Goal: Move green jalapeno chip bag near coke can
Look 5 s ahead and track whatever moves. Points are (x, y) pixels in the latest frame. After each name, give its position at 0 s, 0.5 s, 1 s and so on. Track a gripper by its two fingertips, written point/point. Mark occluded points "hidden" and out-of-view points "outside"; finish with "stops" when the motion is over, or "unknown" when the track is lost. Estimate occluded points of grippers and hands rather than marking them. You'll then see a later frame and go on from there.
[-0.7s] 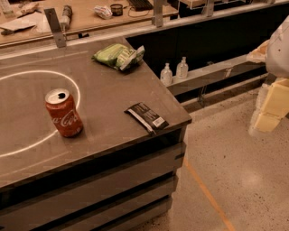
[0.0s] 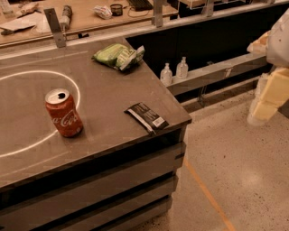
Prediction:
robot gripper: (254, 123)/(248, 49) (236, 104)/(232, 41) (217, 86)/(216, 33) (195, 69)/(197, 22) (170, 56)/(176, 12) (151, 49)/(162, 8) (144, 51)/(157, 10) (138, 55)/(149, 14) (134, 62)/(142, 22) (131, 68)/(138, 30) (126, 67)/(131, 41)

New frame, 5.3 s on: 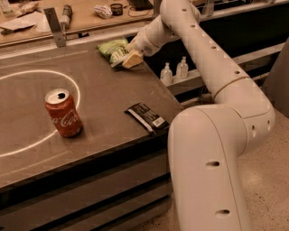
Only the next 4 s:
green jalapeno chip bag: (117, 53) (112, 55) (104, 54) (100, 60) (96, 70) (89, 81) (85, 90) (92, 96) (95, 97)
robot gripper: (123, 65)/(126, 48) (119, 60)/(121, 48) (115, 56)/(114, 46) (116, 63)/(113, 52) (116, 74)/(111, 62) (111, 83)/(106, 72) (109, 90)/(102, 78) (116, 101)/(100, 72) (135, 105)/(108, 49)

